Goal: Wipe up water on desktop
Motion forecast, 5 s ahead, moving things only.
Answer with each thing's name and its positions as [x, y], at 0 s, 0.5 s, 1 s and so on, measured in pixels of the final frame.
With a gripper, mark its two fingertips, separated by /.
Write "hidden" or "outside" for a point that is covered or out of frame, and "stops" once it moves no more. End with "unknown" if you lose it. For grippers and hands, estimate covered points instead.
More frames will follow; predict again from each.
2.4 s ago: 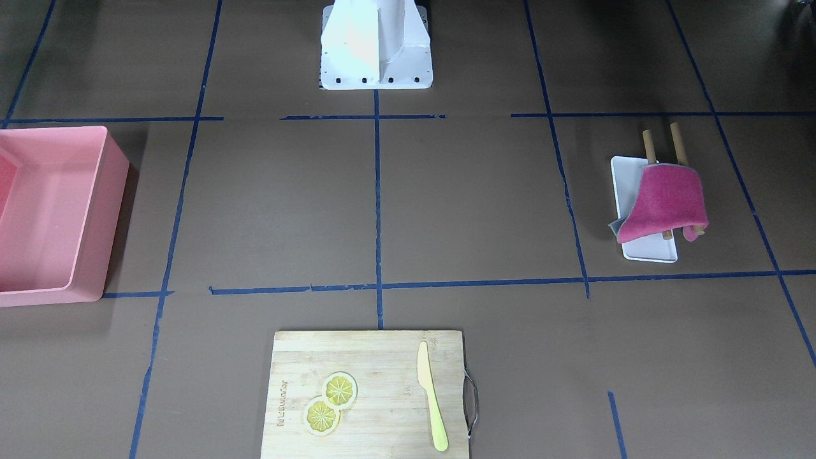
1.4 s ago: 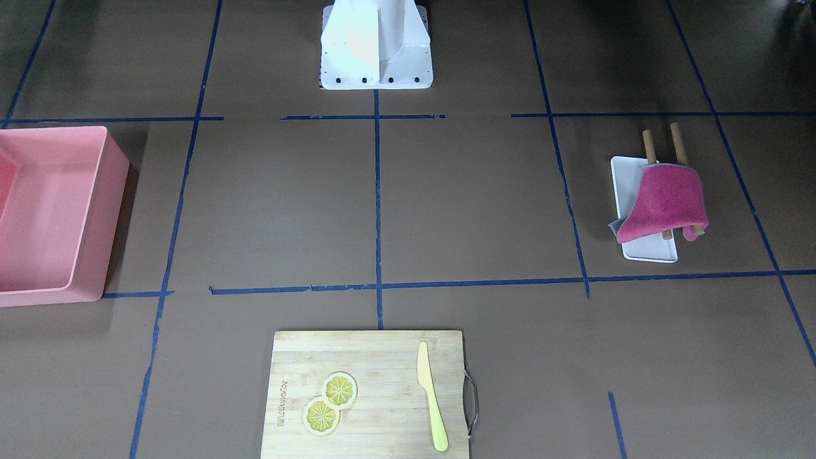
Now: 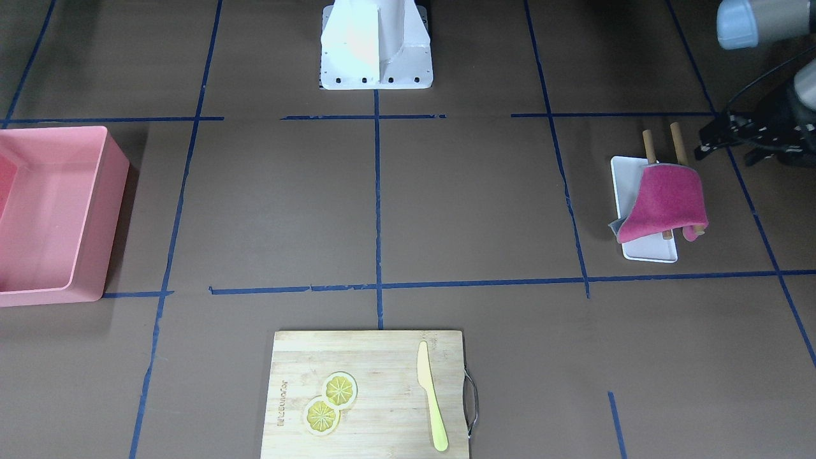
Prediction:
pink cloth: [664, 204] [664, 204] [664, 204] [665, 205] [666, 205] [671, 200] [581, 190] [494, 189] [412, 193] [372, 193] [342, 191]
robot's left gripper: [742, 162]/[696, 157] [722, 186]/[681, 183] [711, 194]/[678, 191] [701, 195]/[682, 194] [690, 196]/[689, 196] [685, 187]/[684, 186] [614, 176]/[613, 176] [480, 169]/[479, 169] [414, 175]/[413, 175] [370, 172]/[369, 172] [340, 173]/[339, 174]
robot's right gripper: outside outside outside outside outside outside outside [99, 191]/[55, 214] [208, 167]/[164, 197] [300, 144]/[256, 170] [336, 132]/[292, 157]

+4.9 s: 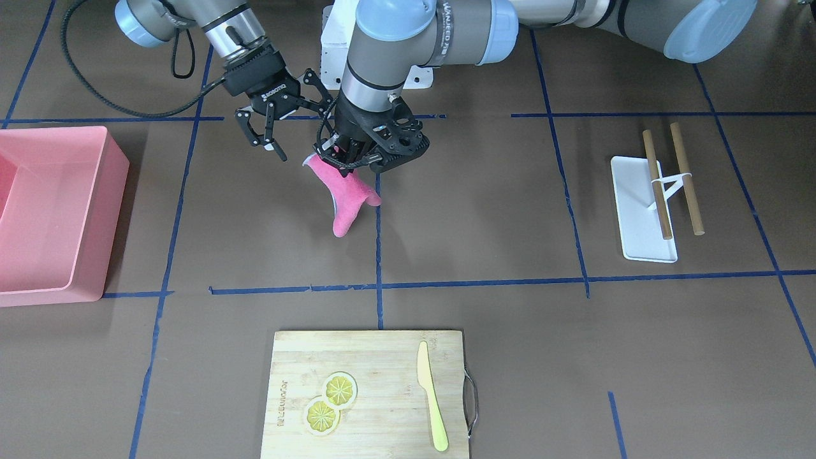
pink cloth: [344, 193] [334, 186] [329, 174] [327, 171] [324, 171] [316, 171] [308, 171] [330, 177] [310, 190] [265, 201] [307, 202]
robot's left gripper: [344, 173]/[342, 173] [332, 166]/[331, 167] [324, 150]/[323, 151] [322, 144]/[320, 145] [329, 140]/[312, 145] [371, 133]/[336, 140] [470, 164]/[436, 169] [564, 198]/[527, 203] [638, 204]/[596, 210] [685, 191]/[639, 196] [727, 187]/[670, 192]
robot's right gripper: [332, 133]/[289, 159] [344, 132]/[301, 155] [346, 134]/[305, 155] [338, 143]/[309, 157] [322, 154]/[319, 155] [318, 154]/[315, 155] [301, 155]/[298, 155] [342, 166]/[339, 166] [326, 182]/[323, 181] [232, 186]/[229, 185] [297, 189]/[294, 188]

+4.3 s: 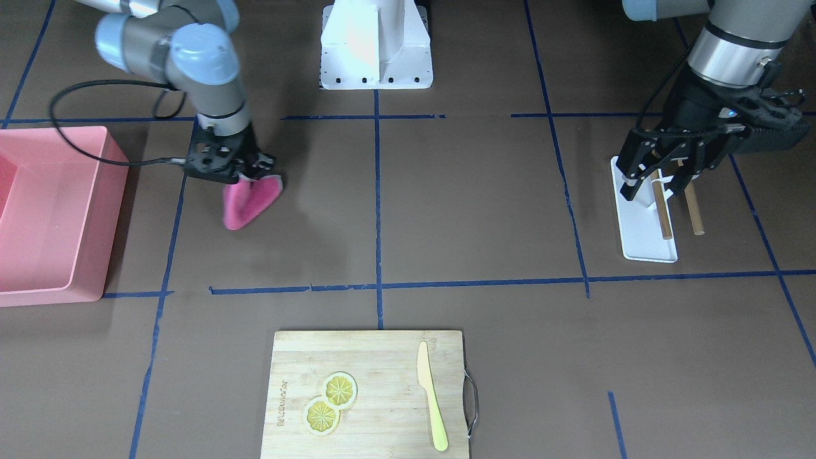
pink cloth: [250, 200] [292, 202] [302, 200] [243, 191] [184, 181] [93, 180] [8, 182] [10, 195] [19, 209] [31, 222] [31, 222]
robot's left gripper: [668, 194]/[624, 199] [711, 188]/[658, 193] [747, 184]/[689, 188] [758, 183]/[699, 185] [762, 181]/[703, 184] [763, 174]/[706, 176] [764, 172]/[706, 173] [763, 166]/[706, 168] [768, 152]/[712, 152] outside/[767, 136] outside
robot's right gripper: [254, 186]/[251, 186] [262, 187]/[259, 187] [338, 188]/[335, 188] [287, 183]/[284, 183] [199, 169]/[196, 169] [45, 159]/[42, 158] outside outside [2, 186]/outside outside outside

